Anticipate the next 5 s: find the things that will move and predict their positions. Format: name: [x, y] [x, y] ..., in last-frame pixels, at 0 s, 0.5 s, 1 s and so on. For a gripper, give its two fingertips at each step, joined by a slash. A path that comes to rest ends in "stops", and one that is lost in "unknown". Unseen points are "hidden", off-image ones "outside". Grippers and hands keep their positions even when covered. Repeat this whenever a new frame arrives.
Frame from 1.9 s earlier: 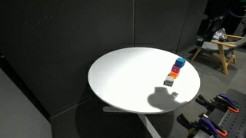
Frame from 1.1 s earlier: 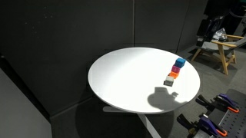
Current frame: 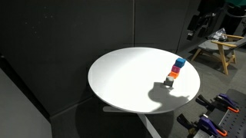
gripper: [200, 38]/[190, 41] [190, 33]/[179, 35] [184, 33]/[173, 35] [181, 37]/[170, 39] [179, 44]/[168, 46] [179, 46]/[168, 48] [179, 47]/[169, 50] [180, 52]/[171, 55] [180, 56]/[173, 60] [179, 61]/[172, 65] [178, 63]/[171, 68]

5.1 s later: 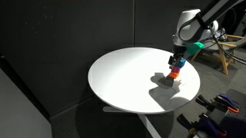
blue block: [180, 63] [180, 63] [181, 62] [182, 62] [184, 66] [186, 68] stops
gripper: [178, 64]/[171, 68] [178, 66]/[171, 71] [178, 67]/[172, 71] [179, 66]/[172, 70] [180, 63]/[173, 67] [183, 59]/[175, 63] [184, 58]/[176, 62] [184, 59]/[176, 62] [183, 61]/[173, 63] [184, 63]/[173, 64] [184, 64]/[173, 65]

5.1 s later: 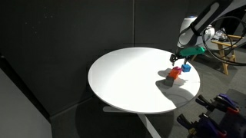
gripper: [184, 64]/[173, 65] [184, 64]/[173, 66] [183, 65]/[172, 66] [183, 66]/[172, 67] [183, 67]/[172, 68] [183, 68]/[172, 69] [182, 69]/[171, 70] stops

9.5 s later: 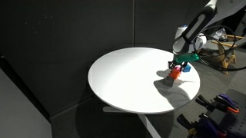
gripper: [180, 71]/[172, 72] [181, 70]/[173, 71] [182, 67]/[174, 69] [185, 67]/[177, 69] [186, 68]/[179, 70] [188, 67]/[181, 69] [192, 65]/[185, 67] [197, 63]/[186, 65] [199, 62]/[188, 64] [198, 60]/[187, 61] [196, 61]/[185, 62]

